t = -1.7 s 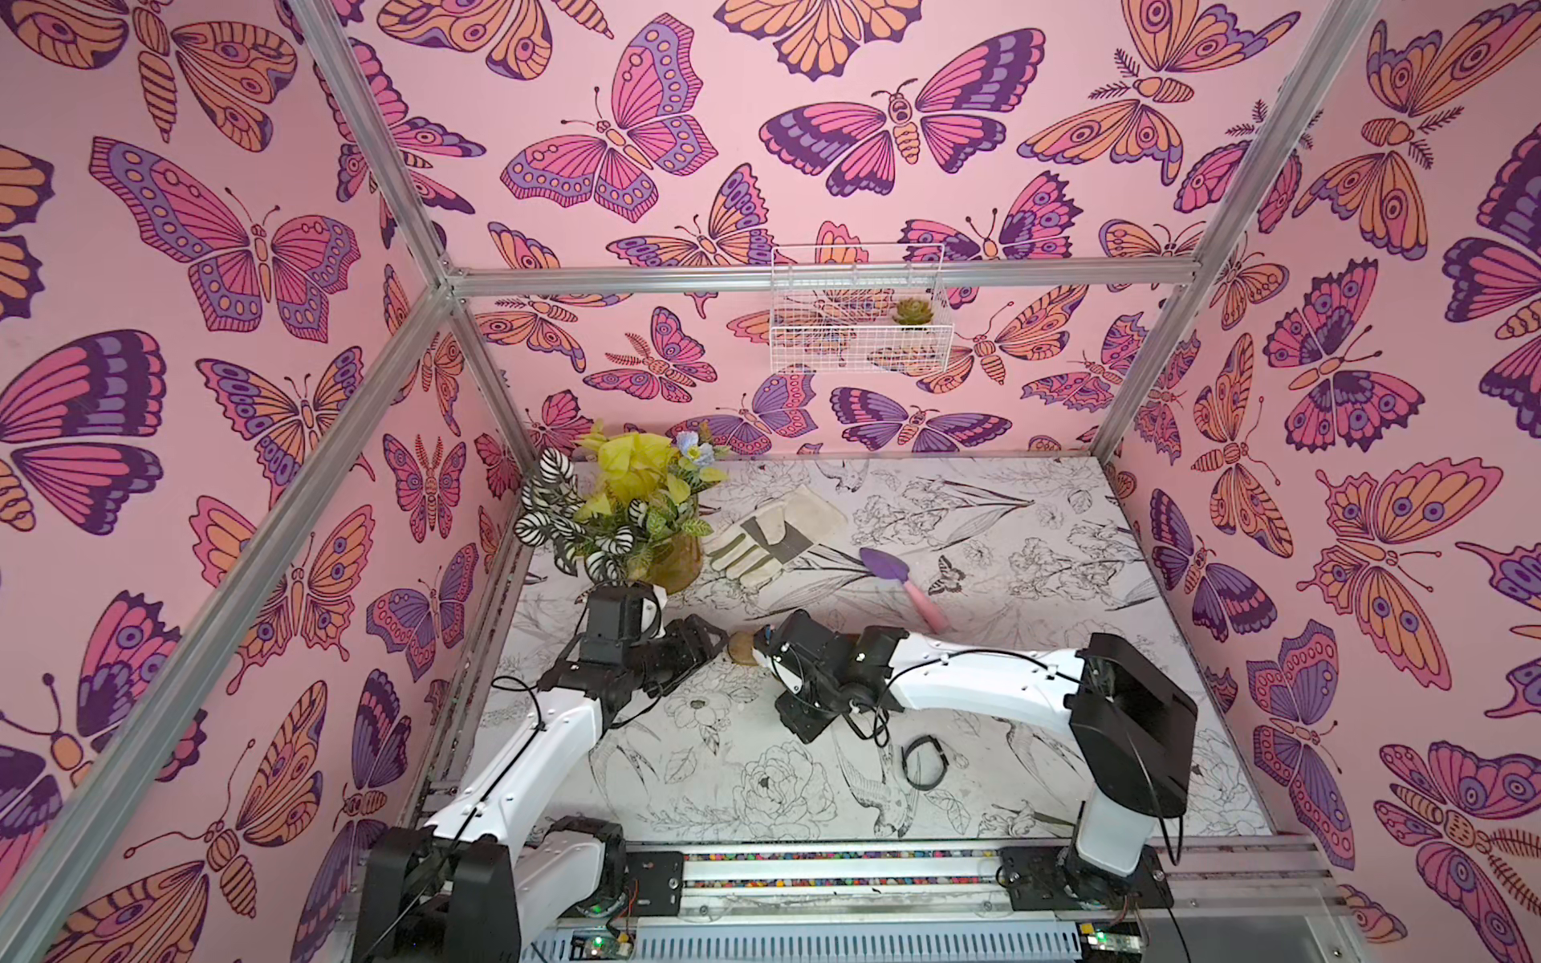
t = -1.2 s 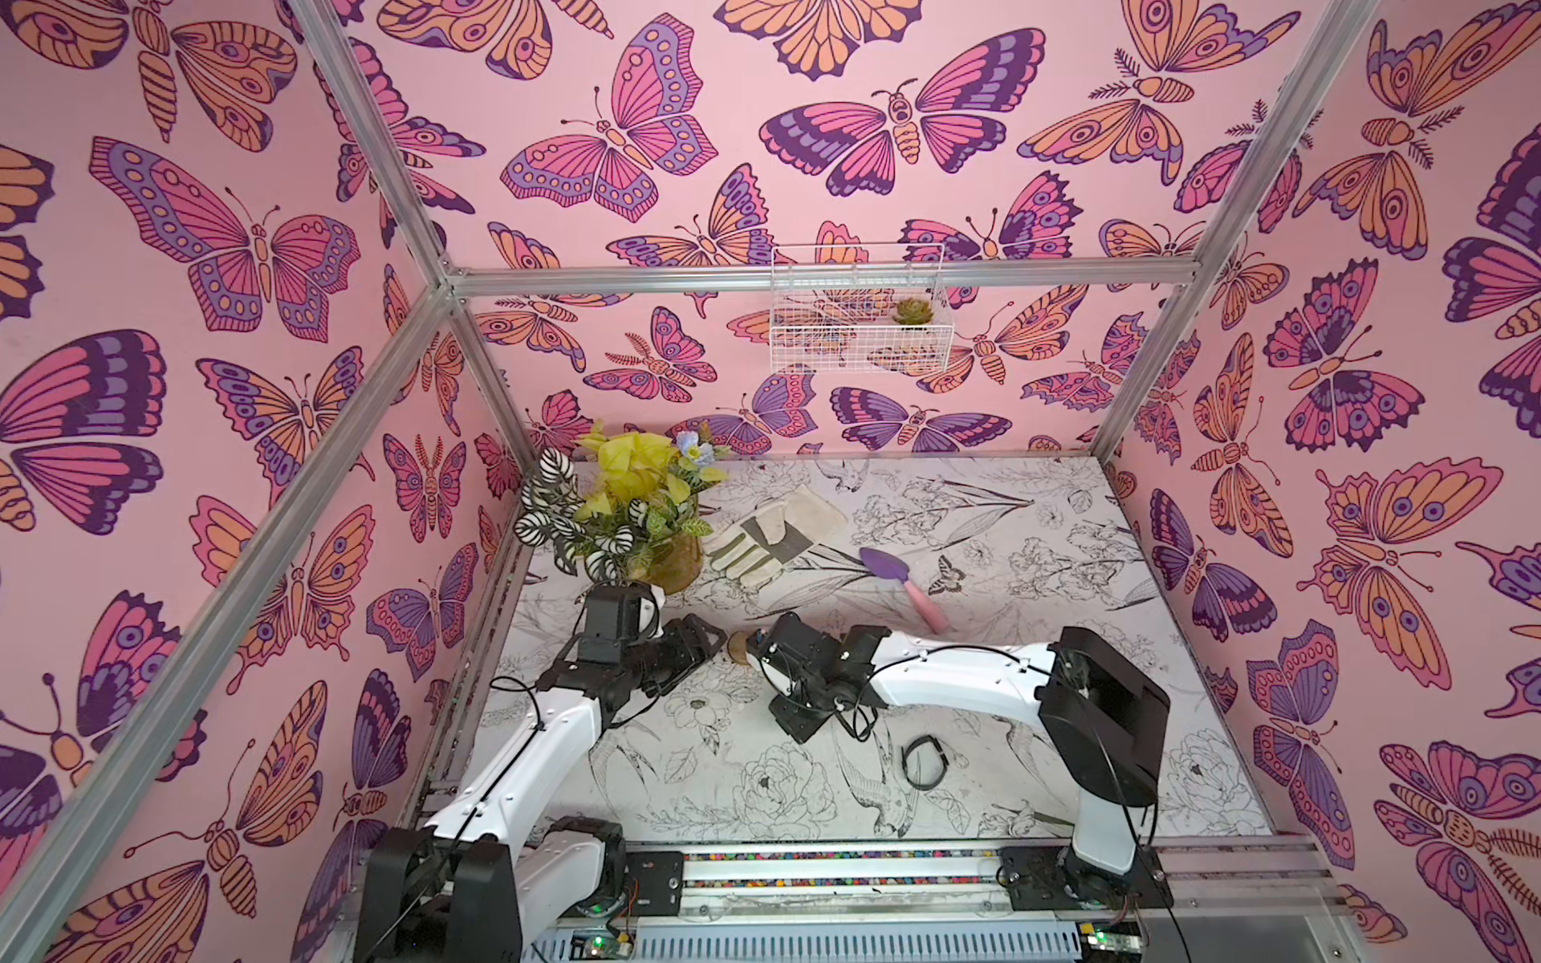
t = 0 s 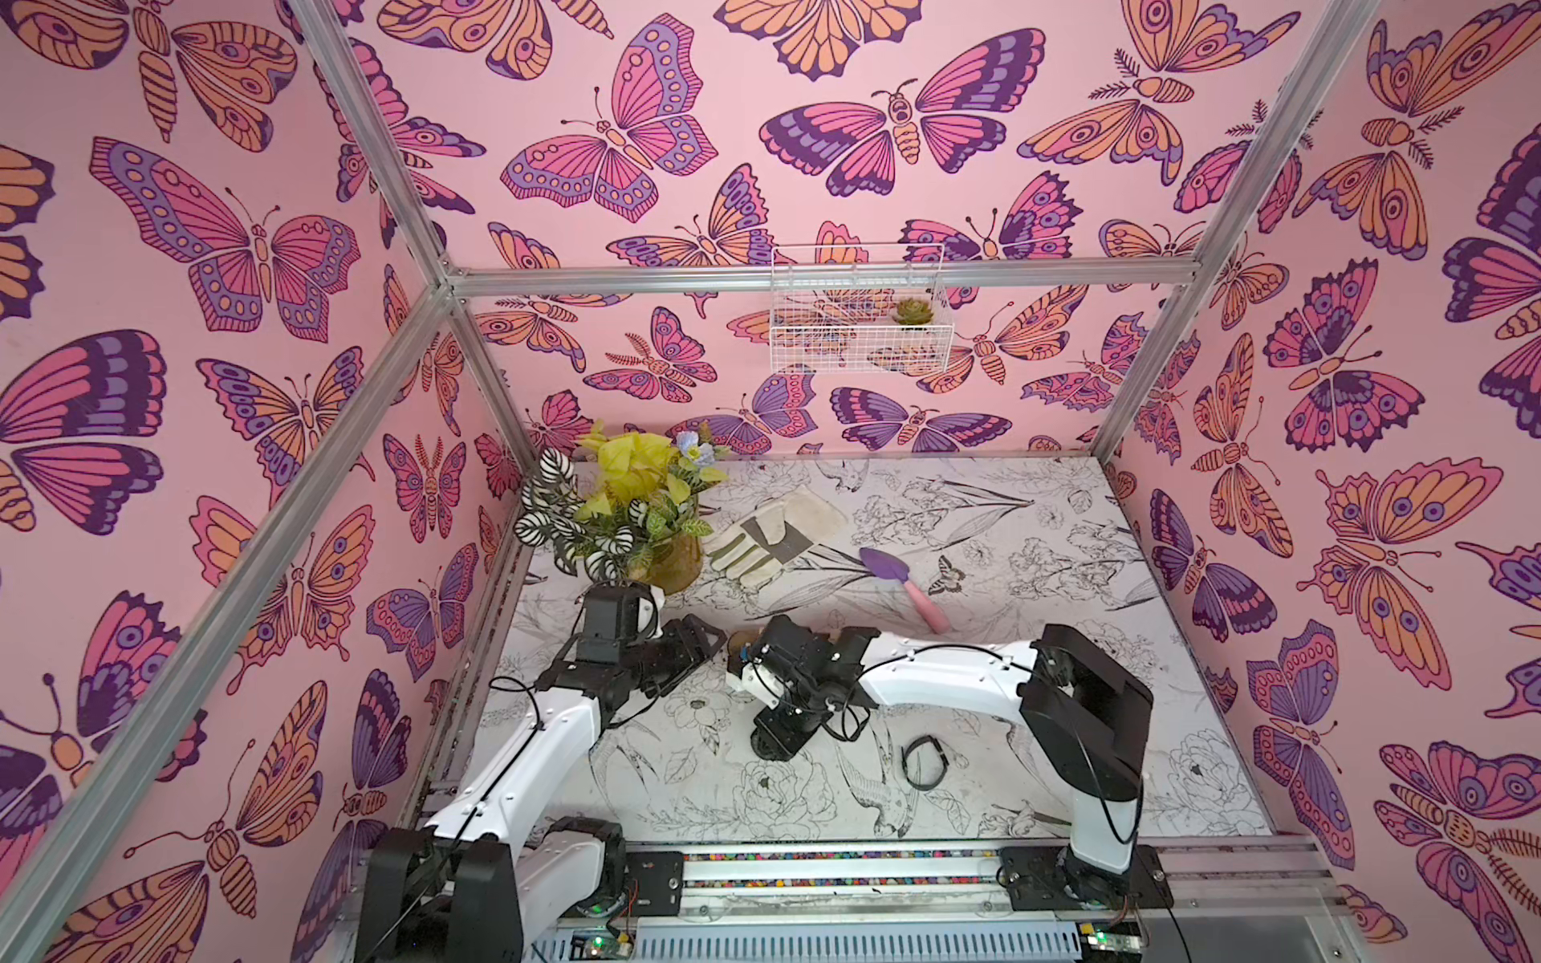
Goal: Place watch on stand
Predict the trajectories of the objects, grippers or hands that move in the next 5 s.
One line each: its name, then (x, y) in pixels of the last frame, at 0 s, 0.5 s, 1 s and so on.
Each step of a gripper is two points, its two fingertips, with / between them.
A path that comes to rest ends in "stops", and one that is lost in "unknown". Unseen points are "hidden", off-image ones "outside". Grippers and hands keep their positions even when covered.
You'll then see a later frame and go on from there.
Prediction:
black wristwatch: (773, 739) (765, 683) (761, 630) (829, 604) (889, 615) (925, 631) (929, 645) (922, 651) (911, 653) (892, 650) (877, 650)
robot's left gripper: (697, 660)/(725, 637) (697, 648)/(722, 629) (720, 629)/(735, 618) (729, 623)/(740, 613) (733, 626)/(744, 615) (734, 627)/(743, 615) (726, 626)/(735, 613) (721, 635)/(731, 621) stops
robot's right gripper: (761, 751)/(763, 748) (740, 697)/(742, 696) (753, 627)/(755, 627) (824, 594)/(825, 595) (890, 609)/(891, 611) (923, 623)/(924, 625) (926, 637)/(927, 639) (920, 643)/(921, 645) (904, 648)/(905, 650) (886, 643)/(888, 645) (868, 647)/(869, 649)

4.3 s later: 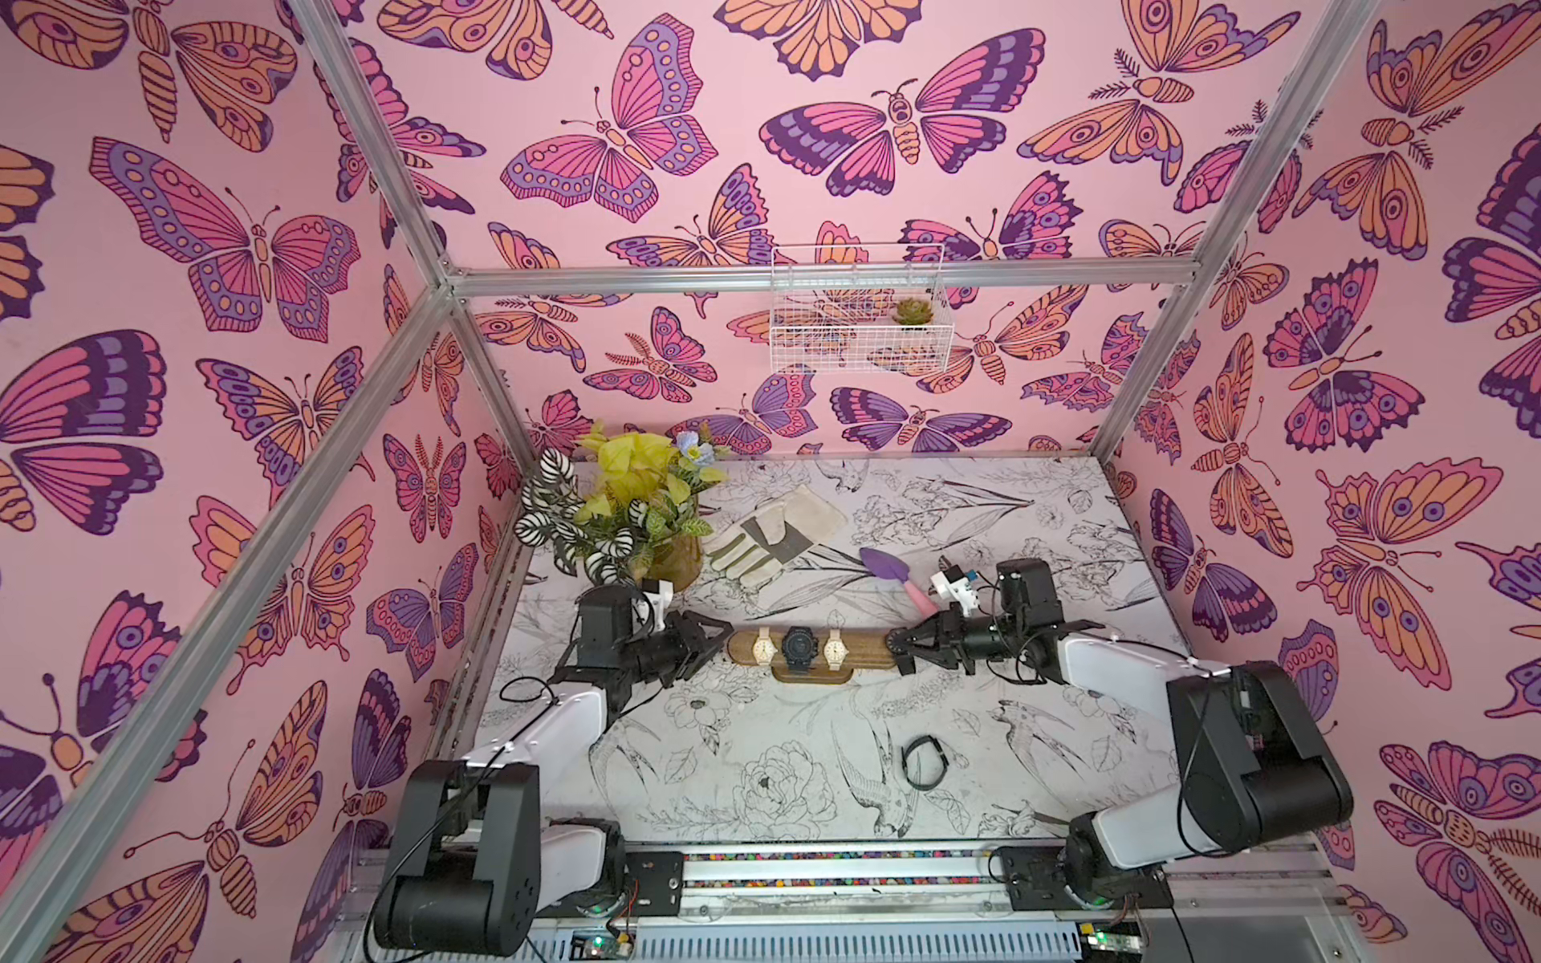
black wristwatch: (901, 650) (879, 650) (874, 650) (862, 652) stops
robot's right gripper: (895, 642)/(897, 644) (872, 648)/(874, 650) (867, 644)/(868, 646) (854, 647)/(856, 649) (849, 646)/(851, 648) (841, 645)/(844, 647) (848, 646)/(856, 651) (861, 662)/(871, 666) (866, 659)/(868, 660) (859, 651)/(859, 651) (878, 654)/(878, 654)

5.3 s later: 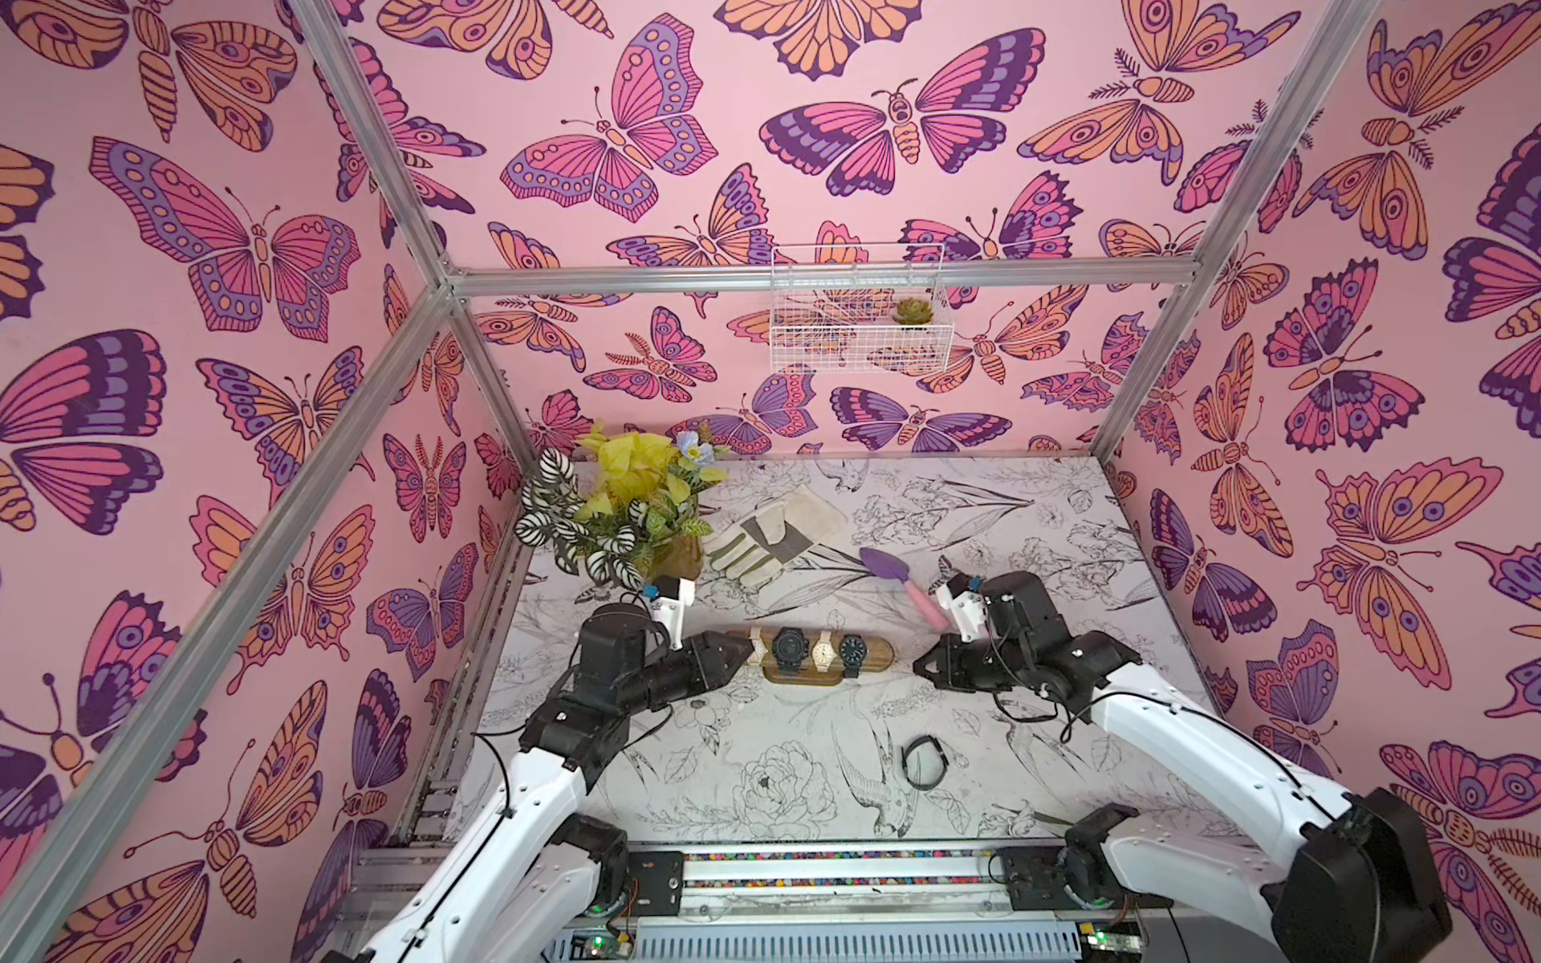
black wristwatch: (925, 763) (925, 763) hidden hidden hidden (922, 766) (922, 766) (905, 724) (850, 643) (769, 620) (746, 624)
robot's left gripper: (738, 651)/(753, 646) (838, 713)/(871, 726) (902, 745)/(931, 768) (912, 768)/(938, 793) (916, 769)/(940, 794) (922, 774)/(943, 797) (928, 784)/(933, 790) (933, 733)/(936, 737) (847, 631)/(853, 634) (776, 619)/(783, 620) (758, 619)/(764, 619)
robot's right gripper: (916, 667)/(916, 667) (959, 690)/(959, 690) (972, 693)/(972, 693) (972, 698)/(972, 698) (969, 699)/(970, 699) (973, 696)/(974, 696) (969, 695)/(970, 696) (965, 681)/(965, 682) (930, 662)/(930, 662) (886, 647)/(886, 647) (862, 651)/(862, 651)

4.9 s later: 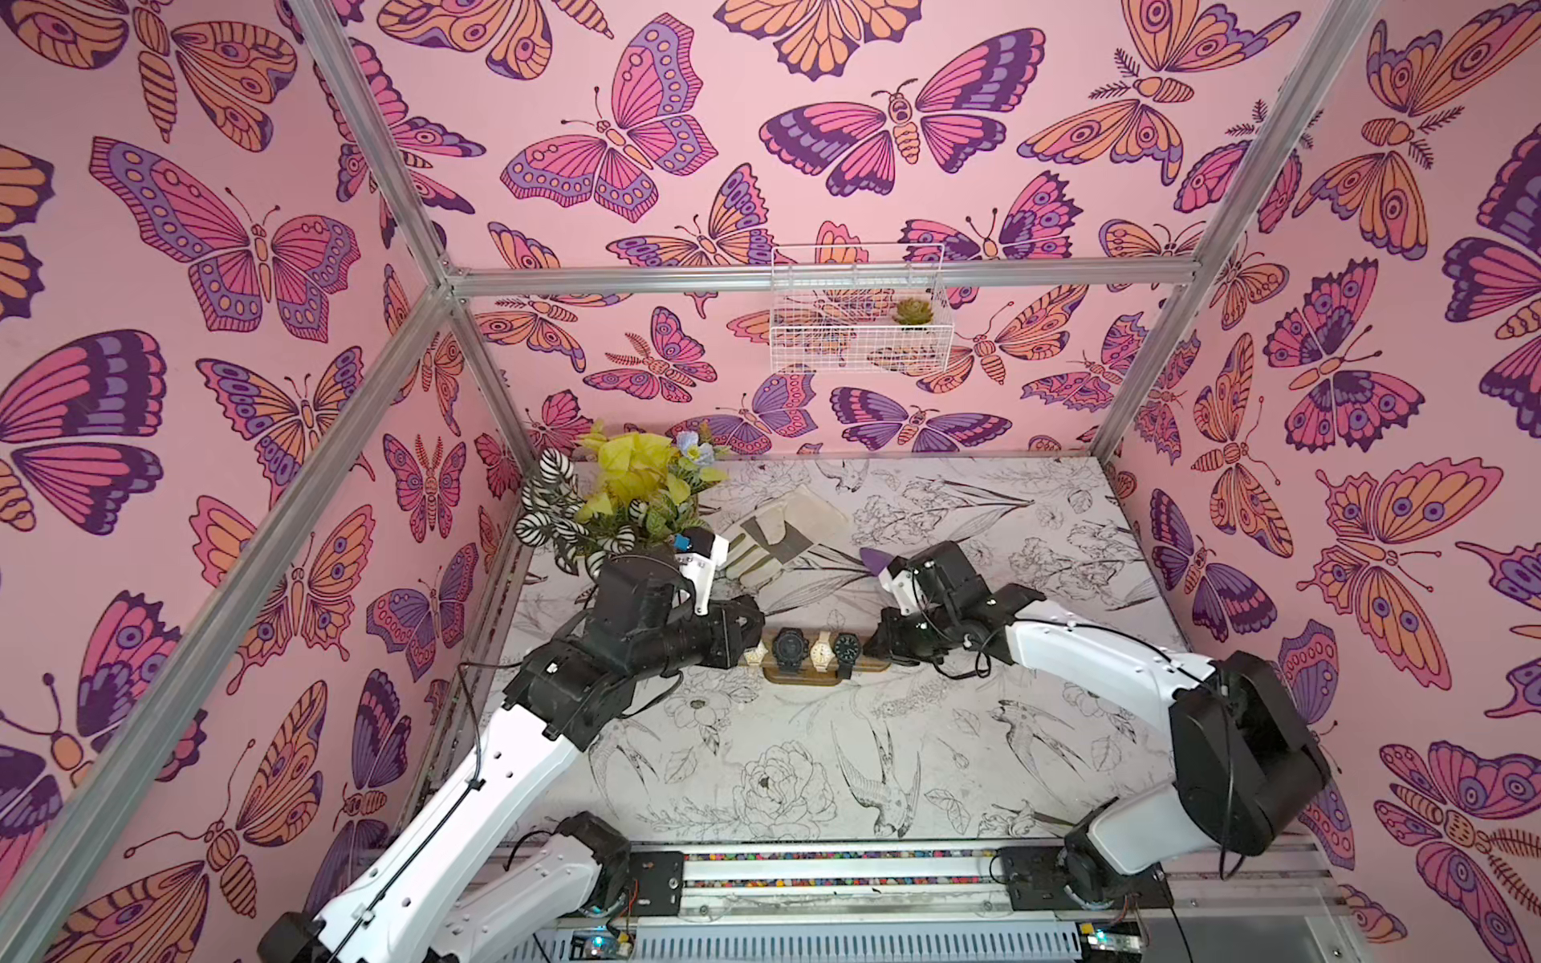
black wristwatch: (746, 624) (744, 626) (744, 626) (746, 626) (753, 624) (784, 617) (809, 624) (812, 624) (790, 651) (712, 715) (686, 737)
robot's left gripper: (759, 618)/(765, 619) (757, 620)/(763, 620) (757, 620)/(763, 620) (759, 621)/(765, 621) (762, 620)/(768, 620) (799, 615)/(805, 615) (825, 615)/(831, 616) (827, 610)/(833, 611) (827, 608)/(833, 610) (825, 602)/(830, 604) (701, 623)/(719, 617)
robot's right gripper: (864, 651)/(864, 651) (866, 650)/(866, 650) (822, 630)/(822, 630) (818, 644)/(818, 644) (822, 640)/(822, 640) (849, 635)/(859, 636) (817, 608)/(824, 611) (817, 632)/(824, 634) (826, 643)/(831, 645) (818, 642)/(823, 645) (777, 729)/(789, 719)

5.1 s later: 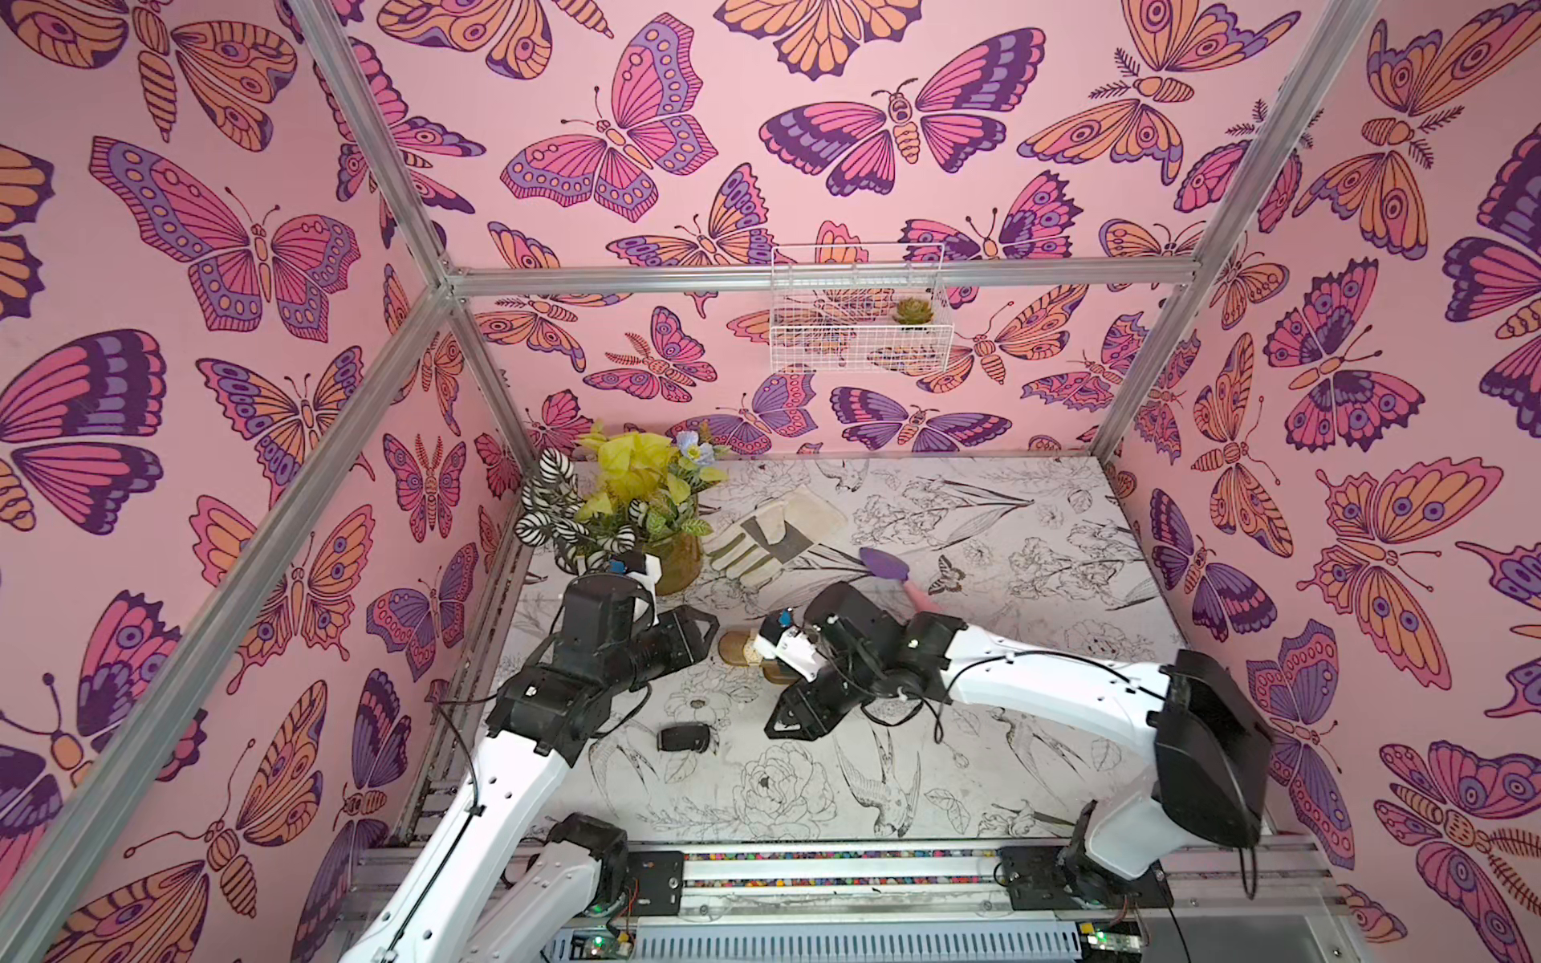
black wristwatch: (686, 737) (686, 737) (686, 737) (684, 737) (684, 739) (717, 715) (708, 650) (714, 635) (719, 620) (721, 610) (719, 608)
robot's left gripper: (693, 631)/(716, 622) (649, 677)/(670, 662) (631, 703)/(649, 683) (638, 703)/(654, 683) (641, 704)/(656, 685) (650, 684)/(674, 657) (678, 647)/(701, 629) (704, 633)/(718, 627) (707, 616)/(718, 610) (712, 602)/(722, 596) (723, 589)/(724, 589)
robot's right gripper: (767, 733)/(779, 721) (725, 745)/(736, 722) (680, 737)/(688, 714) (681, 744)/(686, 730) (685, 745)/(685, 745) (706, 711)/(706, 711) (701, 640)/(701, 640) (712, 602)/(712, 602) (718, 589)/(718, 589) stops

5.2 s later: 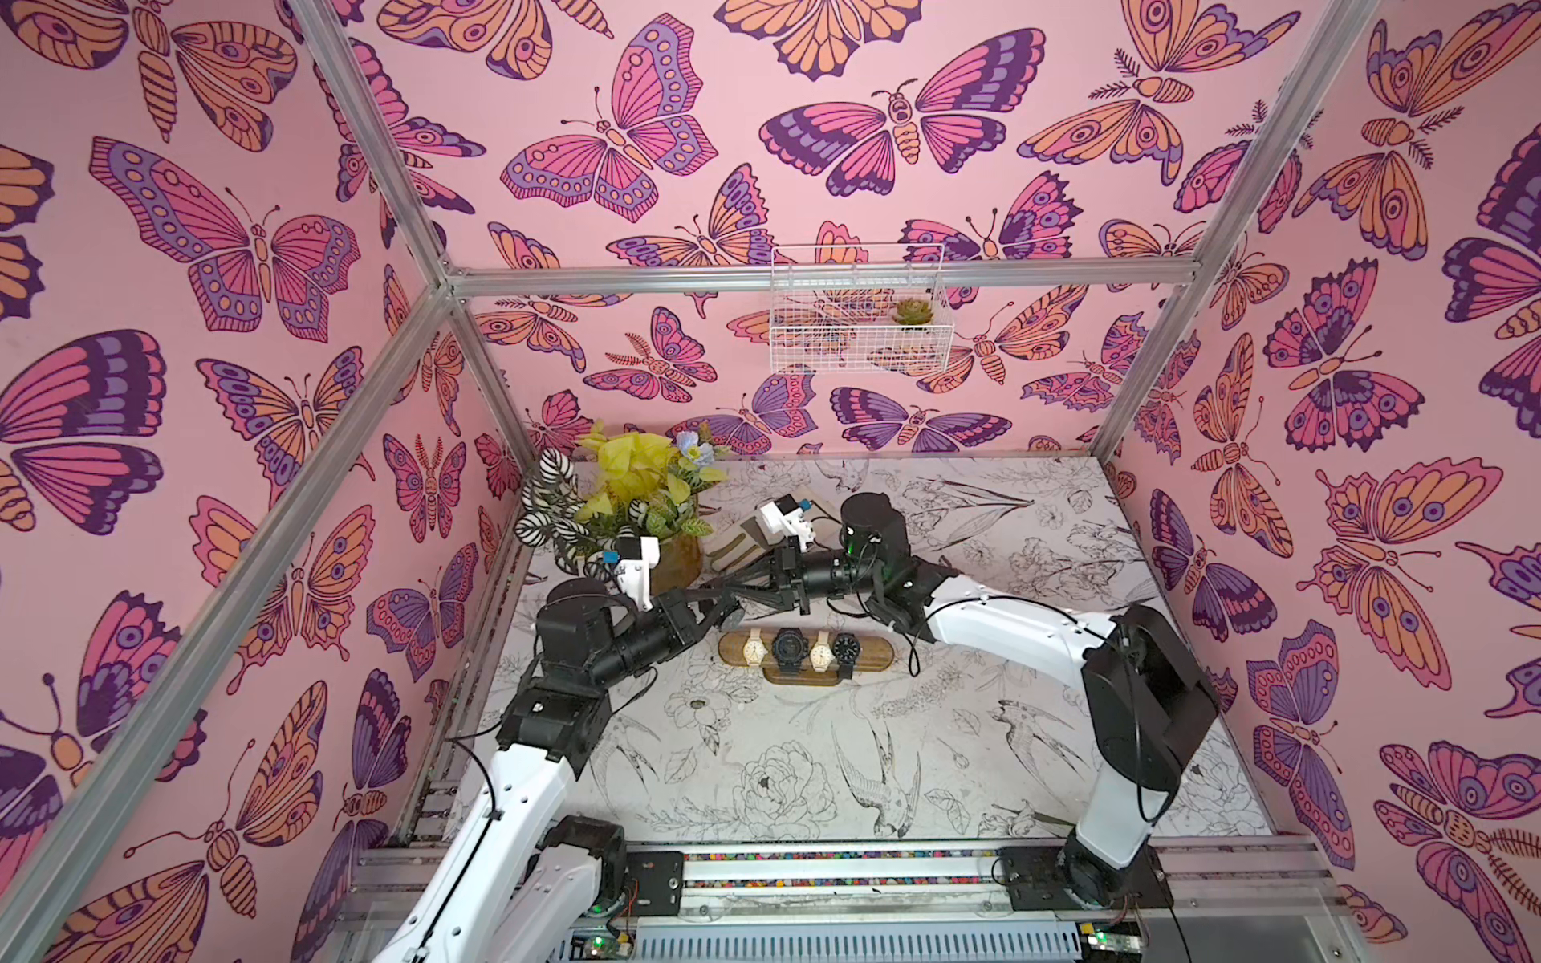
black wristwatch: (717, 607) (720, 599) (729, 598) (739, 596) (745, 592) (740, 580) (736, 572) (732, 566) (730, 575) stops
robot's left gripper: (726, 593)/(726, 593) (728, 586)/(728, 586) (731, 581)/(732, 580) (739, 586)/(739, 586) (754, 581)/(755, 580) (756, 578)/(760, 574) (712, 581)/(732, 573) (698, 603)/(725, 591) (709, 583)/(729, 575) (705, 573)/(721, 568) (693, 575)/(715, 567)
robot's right gripper: (724, 586)/(725, 589) (748, 604)/(758, 608) (751, 608)/(762, 610) (752, 572)/(760, 576) (728, 582)/(732, 586) (722, 575)/(722, 575) (714, 573)/(714, 573) (718, 572)/(718, 572) (714, 580)/(714, 580) stops

